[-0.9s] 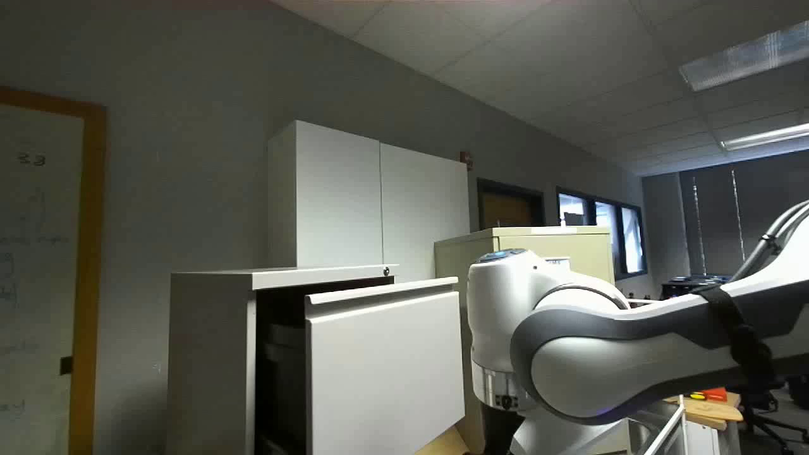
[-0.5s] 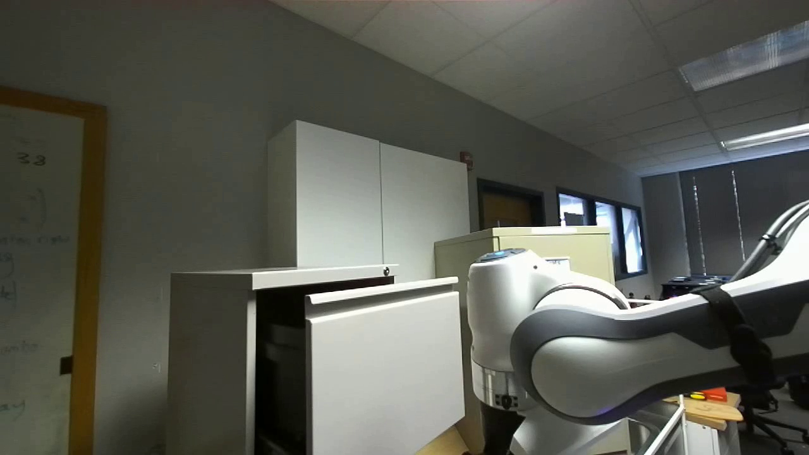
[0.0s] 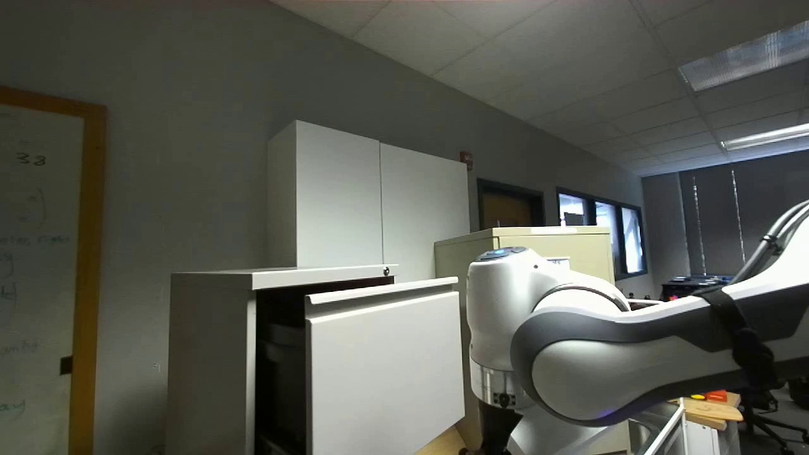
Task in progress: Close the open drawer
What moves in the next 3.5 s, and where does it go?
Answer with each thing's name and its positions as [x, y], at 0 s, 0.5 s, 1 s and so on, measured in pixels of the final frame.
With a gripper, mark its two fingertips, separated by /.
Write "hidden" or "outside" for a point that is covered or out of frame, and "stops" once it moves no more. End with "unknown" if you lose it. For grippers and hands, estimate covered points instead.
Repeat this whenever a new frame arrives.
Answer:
white cabinet drawer: [367, 368] [367, 368] [367, 368] [367, 368] [366, 368] [363, 367] [348, 365] [332, 363]
gripper: outside [501, 432]/[453, 452] [453, 355]/[428, 361] [403, 304]/[402, 304] [386, 292]/[386, 292] [366, 290]/[366, 289] [343, 290]/[343, 290] [325, 313]/[324, 313]

